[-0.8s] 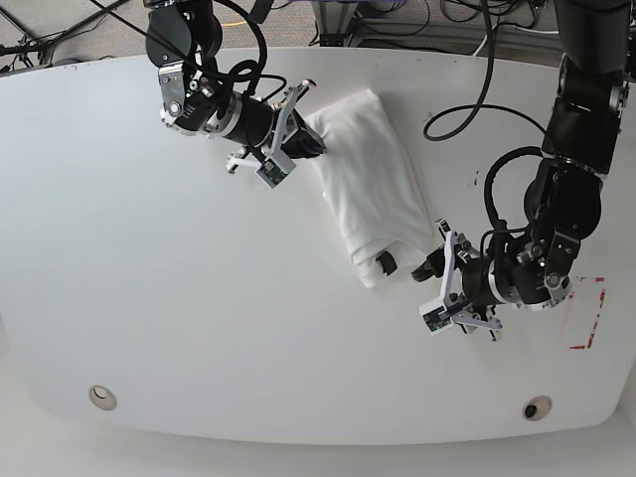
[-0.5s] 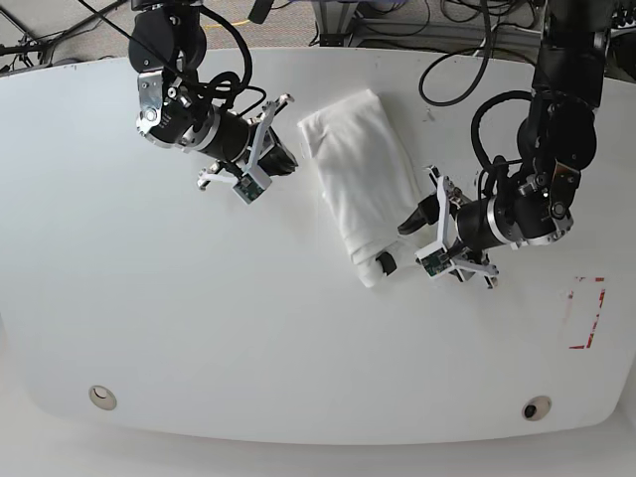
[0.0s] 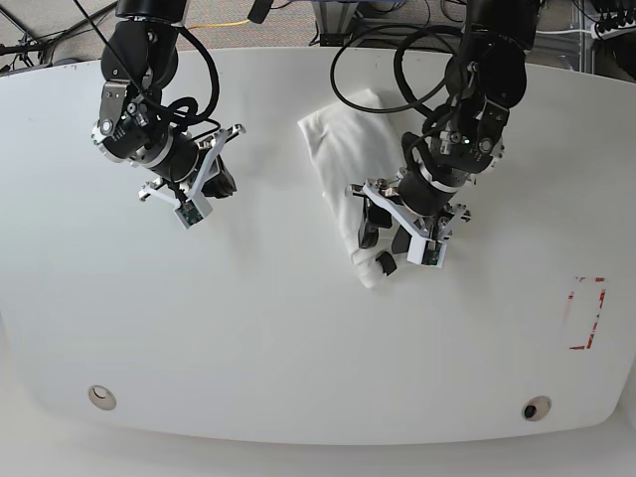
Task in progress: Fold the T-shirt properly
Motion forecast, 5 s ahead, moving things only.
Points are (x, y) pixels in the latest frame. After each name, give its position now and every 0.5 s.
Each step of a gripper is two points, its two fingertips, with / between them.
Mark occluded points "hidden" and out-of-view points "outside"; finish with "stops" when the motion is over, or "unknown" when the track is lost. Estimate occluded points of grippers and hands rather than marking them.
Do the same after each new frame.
folded white T-shirt: (372, 186) (379, 189) (404, 193) (499, 205) (591, 210) (625, 192) (632, 187) stops
robot's left gripper: (397, 257)/(370, 252) (376, 228)/(348, 227) (398, 223)/(372, 221) (476, 240)/(454, 229) (586, 228)/(567, 216) (631, 201)/(613, 189) outside (620, 276)/(597, 268) (530, 240)/(503, 233) (496, 85)/(468, 75) outside
robot's right gripper: (236, 193)/(233, 195) (206, 205)/(202, 206) (207, 204)/(203, 205) (206, 203)/(203, 205) (206, 204)/(203, 205) (206, 205)/(202, 206) (205, 204)/(202, 205) (197, 220)/(193, 222) (161, 205)/(158, 206) (179, 81)/(176, 82) outside

